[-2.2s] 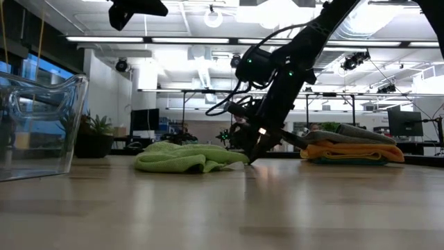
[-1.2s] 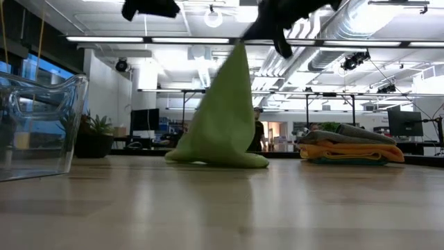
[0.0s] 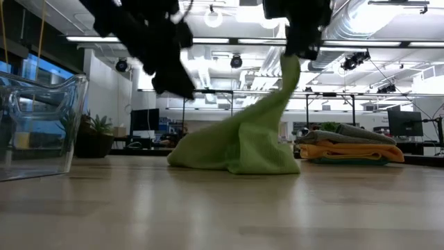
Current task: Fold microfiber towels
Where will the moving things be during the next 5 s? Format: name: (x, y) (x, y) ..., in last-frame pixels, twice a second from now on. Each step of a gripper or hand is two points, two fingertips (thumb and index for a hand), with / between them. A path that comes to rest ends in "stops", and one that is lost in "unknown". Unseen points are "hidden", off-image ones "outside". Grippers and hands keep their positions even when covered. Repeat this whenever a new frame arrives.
lime green microfiber towel: (244, 140) (243, 149) (229, 150) (209, 151) (201, 153) (201, 153) (200, 153) (199, 153) stops
hand on the left: outside (262, 119)/(264, 120) (266, 117)/(269, 118) outside (307, 113)/(313, 115) (329, 111)/(334, 116) (352, 109)/(360, 113) (376, 107)/(386, 110) (400, 105)/(412, 108) (394, 104)/(408, 106) (388, 103)/(403, 103)
robot's left gripper: (194, 98)/(195, 88) (197, 146)/(200, 142) (168, 152)/(168, 152) (132, 143)/(131, 143) (133, 135)/(124, 129) (157, 130)/(151, 120) (150, 155)/(154, 141) (140, 161)/(144, 147) (145, 136)/(148, 118) (131, 152)/(134, 140) (130, 153)/(135, 139)
robot's right gripper: (289, 57)/(289, 57) (287, 118)/(287, 118) (282, 120)/(282, 120) (279, 121)/(279, 121) (278, 120)/(278, 120) (275, 119)/(275, 119) (271, 116)/(271, 116) (267, 115)/(267, 115) (265, 115)/(265, 115) (263, 115)/(263, 115) (260, 113)/(260, 113)

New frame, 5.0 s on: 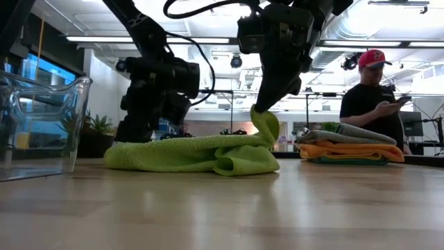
lime green microfiber towel: (196, 153) (196, 151) (198, 151) (197, 151) (195, 151) (192, 151) (190, 151) (200, 141) (212, 130) (213, 104) (213, 110)
hand on the left: (388, 103)/(403, 103) (388, 102)/(402, 103) (391, 102)/(404, 103) (395, 103)/(405, 106) (398, 104)/(406, 107) (400, 103)/(407, 106) (401, 102)/(408, 106) (403, 104)/(410, 108) (406, 106)/(413, 110) (433, 93)/(438, 97) outside
robot's left gripper: (130, 153)/(135, 139) (130, 142)/(130, 124) (151, 147)/(140, 134) (153, 135)/(142, 122) (149, 127)/(146, 123) (143, 134)/(135, 125) (133, 136)/(122, 124) (129, 134)/(128, 133) (163, 70)/(163, 70) (173, 41)/(173, 41) (167, 56)/(167, 56)
robot's right gripper: (260, 113)/(260, 113) (259, 113)/(259, 113) (259, 113)/(259, 113) (258, 112)/(258, 112) (258, 112)/(258, 112) (258, 112)/(258, 112) (258, 112)/(258, 112) (258, 110)/(258, 110) (259, 66)/(259, 66) (259, 36)/(259, 36) (273, 53)/(273, 53)

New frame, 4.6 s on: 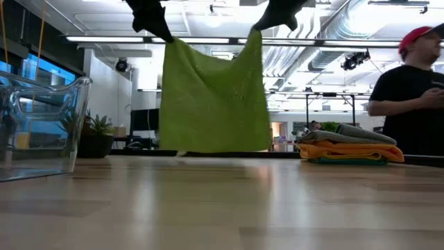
lime green microfiber towel: (214, 101) (213, 112) (209, 111) (204, 110) (207, 114) (215, 120) (207, 138) (206, 140) (203, 141) stops
robot's left gripper: (172, 42)/(172, 42) (165, 63)/(165, 63) (152, 68)/(152, 68) (144, 58)/(144, 58) (170, 52)/(170, 52) (166, 73)/(166, 73) (148, 104)/(148, 104) (140, 110)/(140, 110) (133, 109)/(133, 109) (116, 115)/(116, 115) (115, 114)/(115, 114)
robot's right gripper: (256, 31)/(256, 31) (273, 56)/(273, 56) (240, 60)/(240, 60) (257, 68)/(257, 68) (270, 64)/(270, 64) (268, 77)/(268, 77) (265, 101)/(265, 101) (272, 109)/(272, 109) (273, 109)/(273, 109) (283, 106)/(283, 106) (272, 91)/(272, 91)

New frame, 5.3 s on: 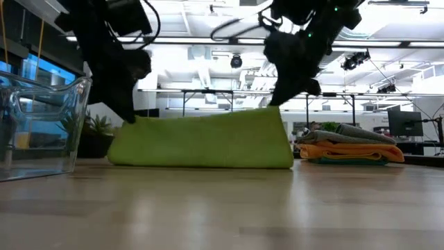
lime green microfiber towel: (203, 141) (210, 145) (213, 146) (209, 149) (200, 154) (198, 157) (200, 158) (199, 159) (195, 160) (188, 160) (187, 159)
robot's left gripper: (132, 122)/(132, 122) (145, 132)/(145, 132) (147, 141)/(148, 141) (147, 140)/(147, 140) (146, 139)/(147, 139) (144, 139)/(148, 139) (156, 130)/(165, 124) (191, 145)/(199, 139) (175, 173)/(175, 173) (174, 168)/(174, 168) (176, 167)/(176, 167)
robot's right gripper: (273, 107)/(273, 107) (277, 113)/(277, 113) (282, 116)/(282, 116) (281, 115)/(281, 115) (280, 115)/(283, 116) (271, 111)/(284, 116) (275, 115)/(285, 122) (274, 137)/(287, 147) (274, 137)/(288, 148) (266, 154)/(282, 168) (249, 140)/(262, 155)

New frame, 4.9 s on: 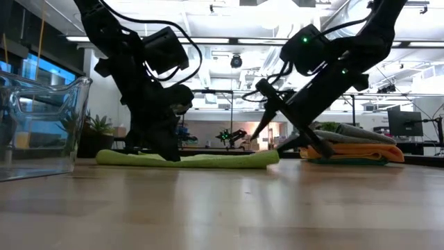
robot's left gripper: (176, 167)/(176, 167) (176, 167)/(176, 167) (175, 167)/(175, 167) (176, 166)/(176, 166) (175, 166)/(175, 166) (175, 166)/(175, 166) (175, 166)/(175, 166) (175, 166)/(175, 166) (175, 166)/(175, 166) (186, 146)/(186, 146) (228, 157)/(228, 157)
robot's right gripper: (251, 143)/(265, 158) (241, 126)/(252, 140) (256, 117)/(267, 129) (272, 138)/(287, 152) (253, 154)/(268, 167) (244, 143)/(257, 159) (246, 143)/(258, 157) (239, 141)/(248, 156) (244, 116)/(253, 129) (259, 113)/(271, 126) (284, 94)/(295, 105)

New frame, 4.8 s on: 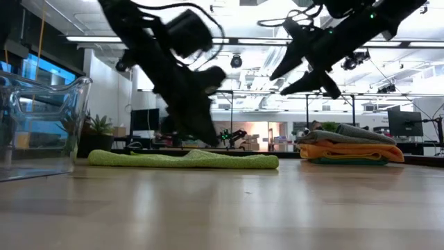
robot's left gripper: (215, 146)/(215, 146) (222, 170)/(222, 170) (217, 176)/(217, 176) (219, 176)/(219, 176) (221, 175)/(221, 175) (222, 174)/(222, 174) (219, 130)/(219, 130) (198, 64)/(198, 64) (184, 56)/(184, 56) (180, 65)/(180, 65) (180, 66)/(180, 66)
robot's right gripper: (269, 83)/(279, 95) (291, 118)/(305, 130) (262, 154)/(279, 169) (254, 150)/(270, 165) (246, 143)/(258, 159) (253, 118)/(264, 131) (258, 72)/(266, 88) (248, 110)/(254, 117) (262, 138)/(282, 147) (258, 140)/(285, 151) (253, 171)/(280, 176)

